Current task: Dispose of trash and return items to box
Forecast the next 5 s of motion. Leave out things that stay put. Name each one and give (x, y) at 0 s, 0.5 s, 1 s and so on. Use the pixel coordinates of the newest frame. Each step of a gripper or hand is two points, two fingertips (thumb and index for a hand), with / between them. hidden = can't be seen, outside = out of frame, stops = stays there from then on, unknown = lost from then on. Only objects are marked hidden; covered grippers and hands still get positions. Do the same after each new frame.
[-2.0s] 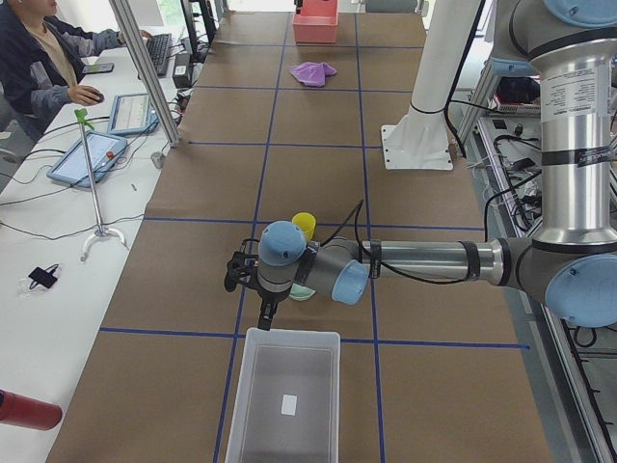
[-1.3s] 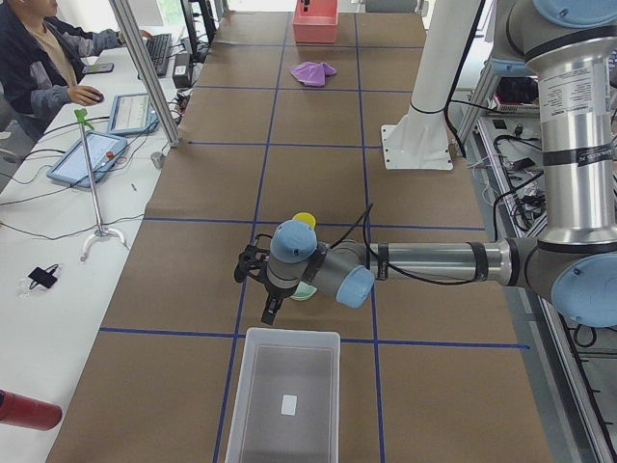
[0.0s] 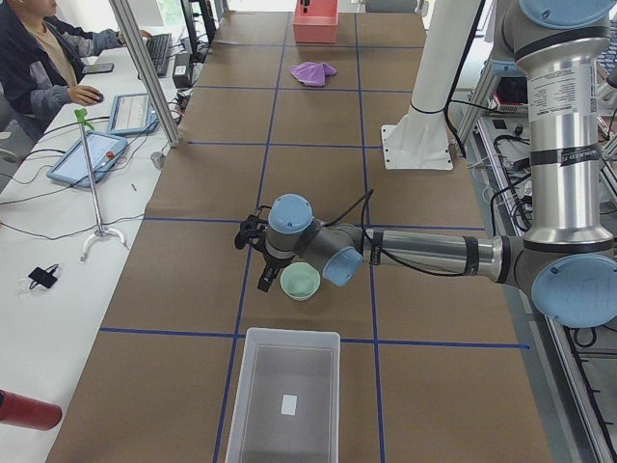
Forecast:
yellow cup: hidden (304, 228) (304, 228) (304, 228) (304, 228) (295, 234) (284, 242) (277, 281) (271, 324) (274, 341) (277, 359)
robot's left gripper: (265, 286)/(280, 259) (276, 252)/(286, 226) (287, 245)/(294, 222) (298, 241)/(304, 221) (301, 240)/(305, 228) (302, 231)/(303, 231) (282, 242)/(282, 242) (259, 285)/(260, 285) (259, 337)/(259, 336) (271, 365)/(271, 364) (269, 376)/(270, 375)
robot's right gripper: (301, 12)/(298, 4) (303, 13)/(300, 5) (306, 15)/(303, 8) (307, 16)/(304, 9) (307, 16)/(304, 9) (307, 16)/(304, 10) (305, 23)/(303, 17) (301, 39)/(301, 34) (302, 49)/(301, 43) (303, 52)/(302, 46) (304, 54)/(303, 48)

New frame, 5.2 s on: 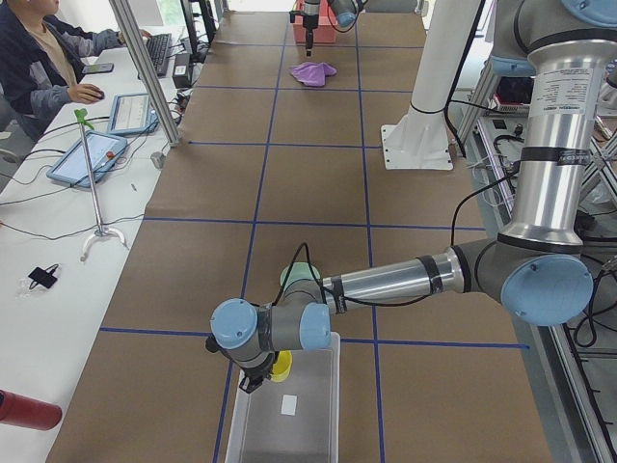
purple cloth: (312, 73) (312, 73) (312, 73) (312, 73) (312, 73) (312, 73) (312, 73) (312, 73) (313, 66) (313, 56) (314, 44)
hand on the left: (94, 89)/(104, 94) (94, 89)/(104, 94) (94, 89)/(104, 94) (94, 90)/(103, 94) (94, 90)/(103, 95) (94, 91)/(102, 95) (94, 91)/(102, 95) (94, 91)/(102, 95) (93, 84)/(101, 89) (92, 75)/(99, 79) (91, 67)/(98, 71)
hand on the right: (144, 38)/(152, 37) (144, 38)/(152, 37) (133, 34)/(141, 33) (100, 23)/(103, 20) (67, 11)/(66, 7) (51, 6)/(47, 0) (51, 5)/(48, 0) (56, 6)/(53, 0) (66, 23)/(67, 17) (75, 44)/(79, 42) (83, 63)/(90, 63)
robot's left gripper: (267, 376)/(268, 375) (269, 377)/(270, 376) (271, 383)/(271, 382) (272, 387)/(274, 383) (266, 391)/(276, 374) (250, 372)/(266, 346) (242, 312)/(257, 284) (241, 291)/(255, 264) (240, 287)/(253, 260) stops
robot's right gripper: (304, 56)/(303, 50) (304, 58)/(303, 52) (304, 58)/(303, 52) (304, 58)/(303, 52) (303, 58)/(302, 52) (303, 58)/(302, 52) (304, 62)/(304, 56) (311, 72)/(309, 64) (316, 73)/(314, 67) (311, 62)/(311, 62) (311, 32)/(310, 31)

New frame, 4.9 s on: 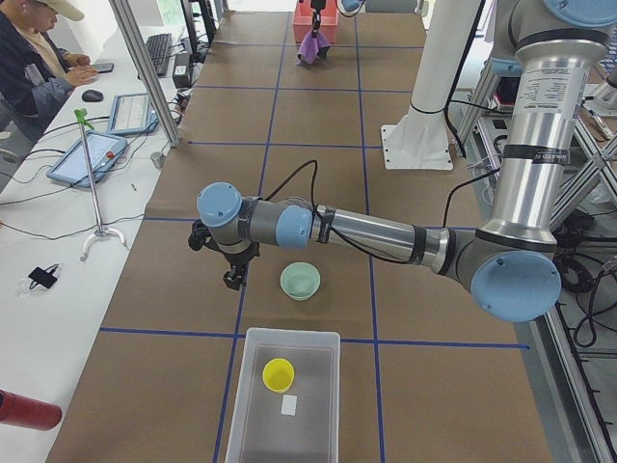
purple cloth: (313, 47) (315, 26) (316, 9) (315, 5) (315, 7) (317, 18) stops
hand on the left: (91, 67)/(97, 71) (91, 67)/(98, 71) (91, 66)/(99, 71) (91, 65)/(98, 70) (91, 66)/(98, 71) (91, 66)/(99, 71) (91, 65)/(99, 70) (89, 63)/(97, 69) (84, 61)/(92, 66) (59, 55)/(65, 53) outside
hand on the right: (83, 63)/(90, 63) (85, 63)/(93, 63) (87, 63)/(95, 63) (87, 63)/(95, 62) (87, 63)/(96, 63) (89, 63)/(99, 63) (88, 62)/(98, 62) (84, 61)/(93, 61) (80, 58)/(87, 59) (70, 46)/(74, 52) outside
robot's left gripper: (242, 284)/(255, 257) (243, 284)/(257, 257) (245, 284)/(258, 257) (245, 284)/(258, 257) (245, 284)/(258, 257) (246, 285)/(259, 259) (250, 305)/(263, 281) (276, 309)/(289, 286) (286, 306)/(292, 295) (290, 292)/(290, 291) (286, 286)/(287, 286)
robot's right gripper: (310, 37)/(310, 37) (314, 10)/(313, 10) outside outside outside outside outside outside outside outside (303, 1)/outside

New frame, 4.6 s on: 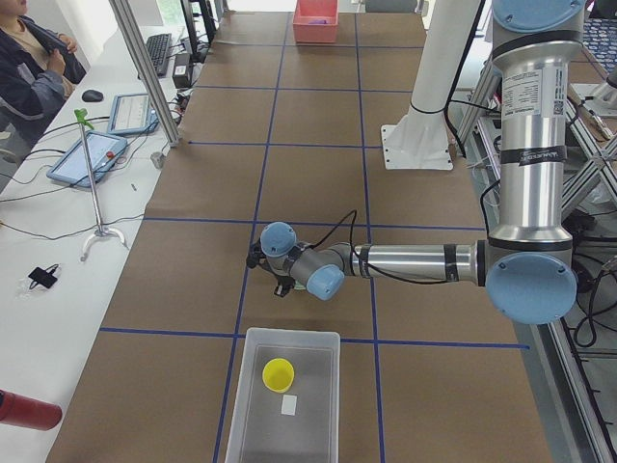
pale green bowl: (300, 272) (286, 288) (272, 304) hidden hidden hidden (298, 417) stops
hand on the left: (52, 53)/(57, 49) outside outside (91, 86)/(97, 94) (91, 87)/(98, 94) (92, 88)/(100, 94) (93, 90)/(101, 95) stops
hand on the right: (67, 42)/(70, 50) outside outside (91, 36)/(96, 32) (103, 35)/(110, 32) (123, 35)/(132, 33) (142, 35)/(152, 34) (143, 33)/(153, 31) (143, 34)/(154, 33) stops
robot's left gripper: (291, 287)/(291, 286) (279, 290)/(279, 289) (257, 322)/(258, 322) (267, 382)/(267, 381) (288, 424)/(288, 423) (298, 446)/(299, 445) (292, 453)/(293, 452) (295, 457)/(295, 456) (296, 456)/(296, 455) stops

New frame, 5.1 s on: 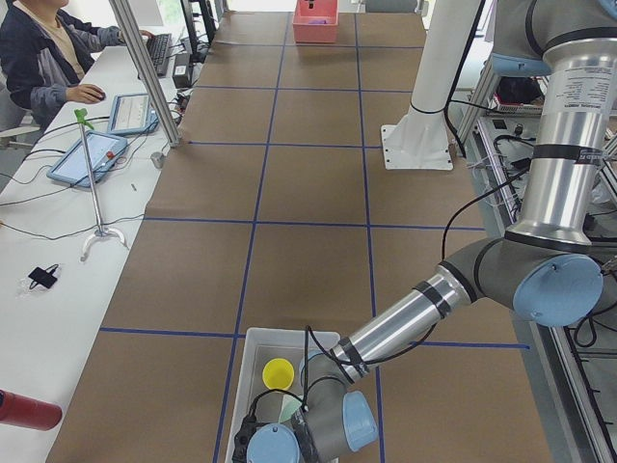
pale green bowl: (302, 418) (305, 420) (308, 423) (309, 424) (310, 424) (310, 423) (310, 426) stops
robot's left gripper: (298, 453)/(299, 451) (302, 452)/(302, 451) (305, 454)/(305, 453) (305, 452)/(306, 451) (306, 453)/(307, 451) (302, 457)/(305, 444) (278, 451)/(289, 411) (253, 399)/(265, 360) (247, 335)/(257, 297) (253, 296)/(260, 262) (253, 285)/(260, 255)

